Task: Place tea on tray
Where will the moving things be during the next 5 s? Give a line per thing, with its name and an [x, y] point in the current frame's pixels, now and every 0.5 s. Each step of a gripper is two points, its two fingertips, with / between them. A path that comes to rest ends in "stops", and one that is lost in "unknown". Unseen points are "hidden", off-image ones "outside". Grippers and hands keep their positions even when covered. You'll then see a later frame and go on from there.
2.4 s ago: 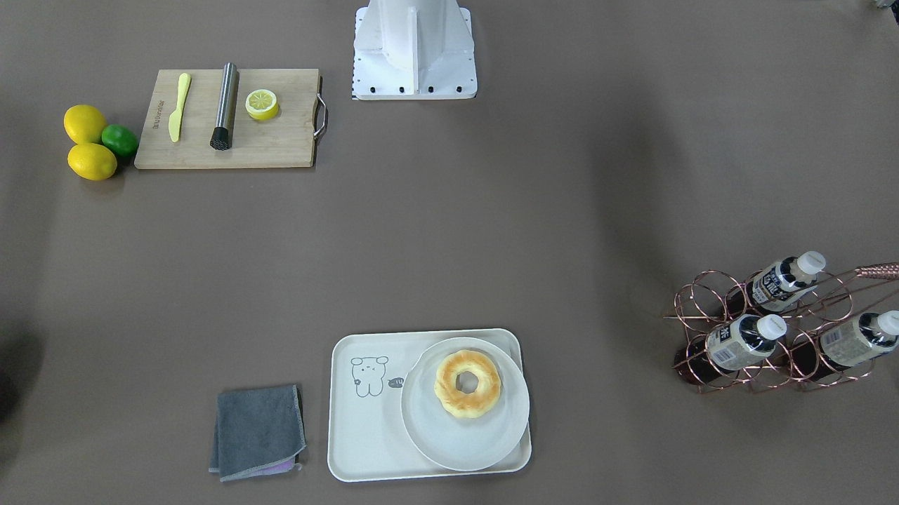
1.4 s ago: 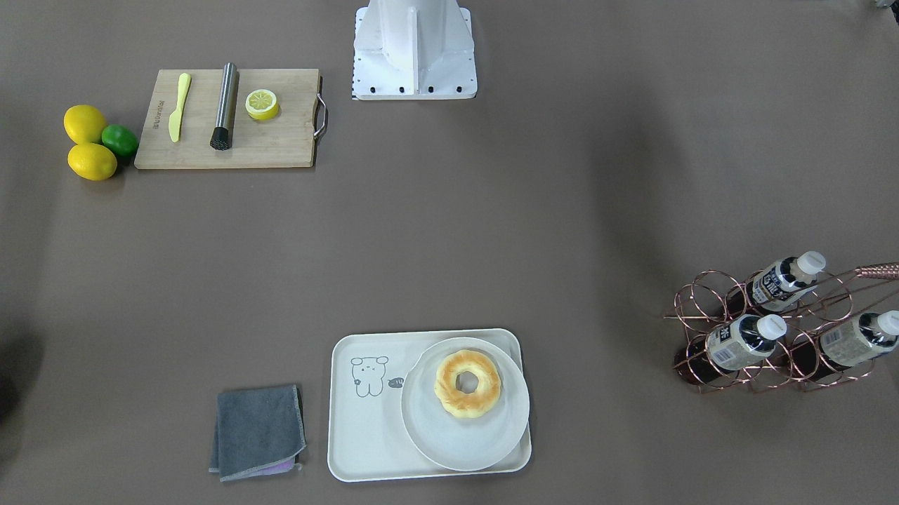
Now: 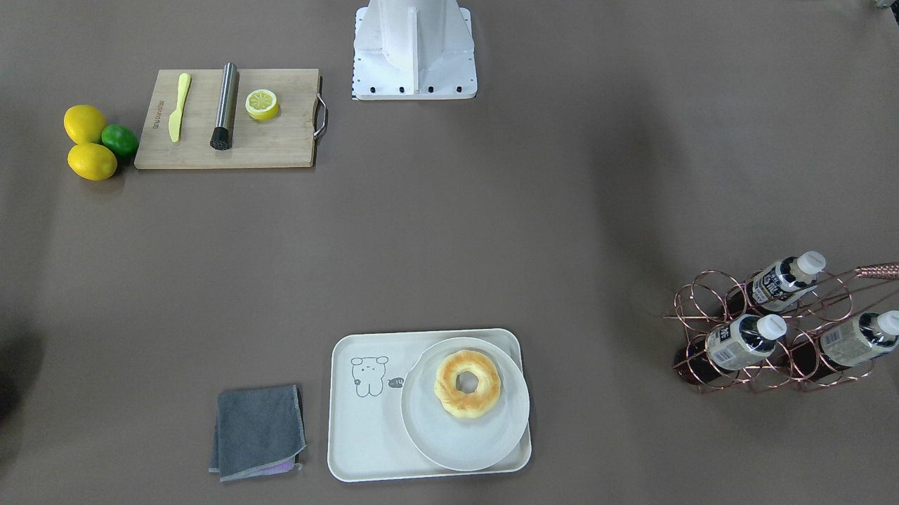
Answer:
robot's left gripper: outside outside outside outside outside outside/[879, 159] [866, 186]/[811, 169] [830, 213]/[777, 193] [848, 223]/[788, 203] [844, 214]/[784, 204] [828, 222]/[767, 218]

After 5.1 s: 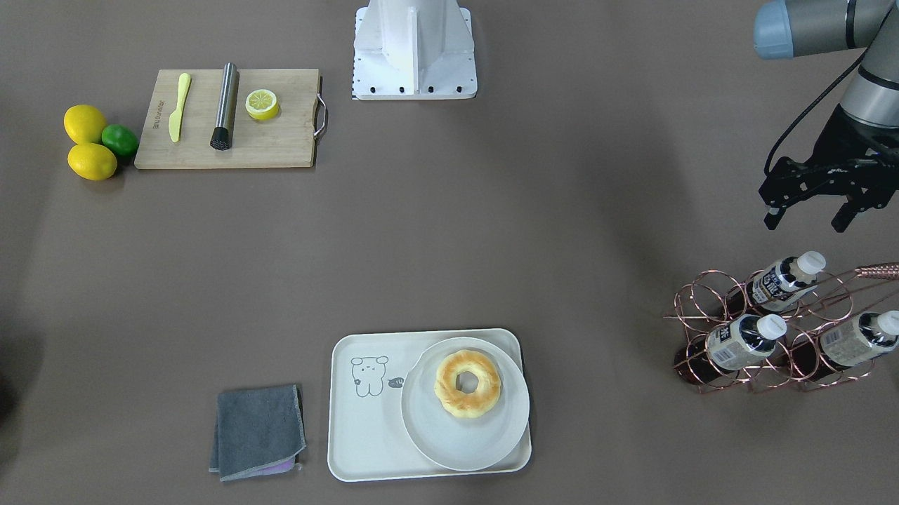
tea bottle with white cap: [773, 286] [773, 286] [773, 286] [775, 285] [783, 283] [791, 281] [808, 276] [820, 260] [754, 226] [688, 193] [605, 170]
robot's left gripper: [832, 228]/[770, 225] [838, 250]/[773, 246] [832, 261]/[771, 257] [831, 267]/[774, 261] [825, 267]/[793, 263] [834, 263]/[812, 260] [872, 252]/[849, 248] outside outside/[876, 160] [781, 139]/[758, 135] [652, 128]/[628, 128]

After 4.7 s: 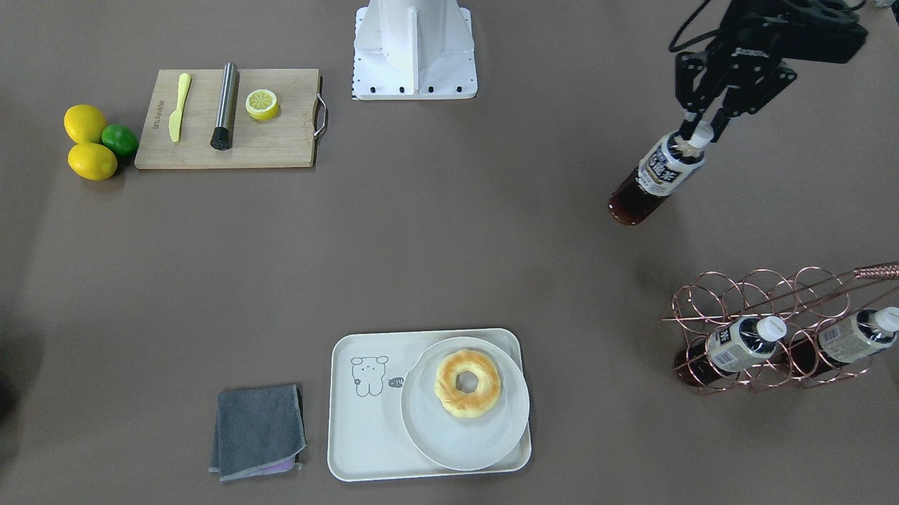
tea bottle with white cap: [657, 177] [559, 164] [496, 170] [437, 178] [424, 184] stops
robot's left gripper: [716, 139]/[694, 137] [597, 123]/[574, 123] [490, 132]/[467, 133] [439, 143]/[417, 144] [432, 151]/[411, 151] [435, 156]/[414, 157] [446, 149]/[401, 148] [488, 143]/[426, 138] [563, 178]/[503, 170] [645, 210]/[583, 202] [724, 217]/[660, 210]
robot's right gripper: outside outside outside outside outside outside outside outside outside outside [80, 223]/[2, 234]

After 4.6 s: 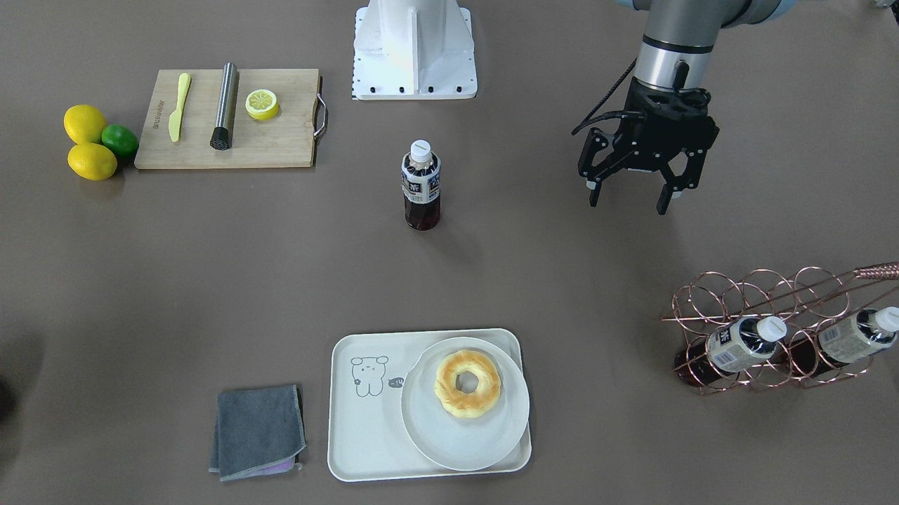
tea bottle with white cap: [421, 187] [421, 187] [421, 187] [421, 187] [421, 187] [421, 187] [421, 187] [421, 187] [420, 187] [402, 213] [381, 242]
robot's left gripper: [656, 212]/[594, 204] [751, 215]/[687, 209] [882, 188]/[816, 181] outside/[888, 168] outside stops
robot's right gripper: outside [113, 219]/[36, 231] [255, 171]/[183, 181] [350, 127]/[281, 133] [409, 126]/[344, 129] [434, 130]/[372, 132] [444, 146]/[384, 149] [437, 155]/[380, 156] [429, 156]/[392, 156] [422, 158]/[400, 158] [395, 183]/[371, 184]

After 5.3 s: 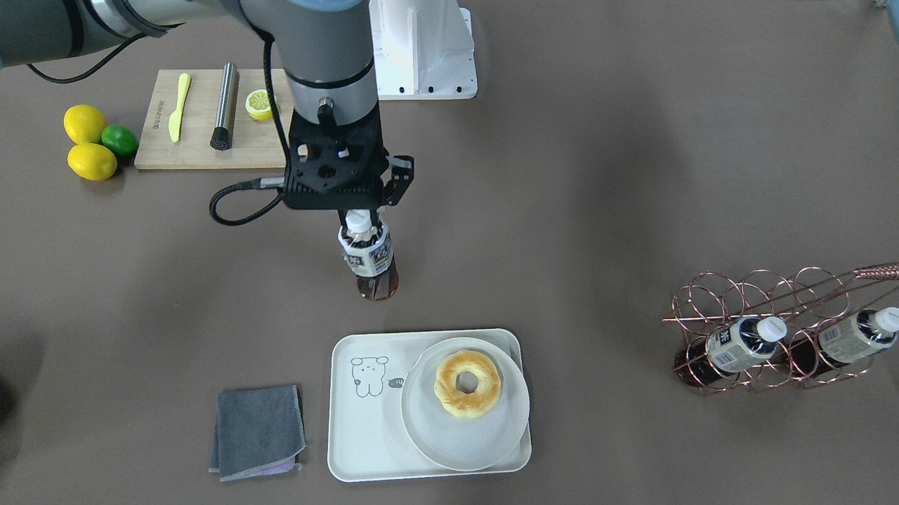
tea bottle with white cap: [369, 258] [351, 357] [353, 376] [357, 389] stops
robot's right gripper: [368, 228]/[342, 228] [343, 340]/[315, 340] [333, 379]/[304, 381] [351, 378]/[323, 380] [356, 382]/[329, 384] [376, 375]/[317, 380] [345, 302]/[264, 306] [179, 246]/[92, 244] outside outside outside

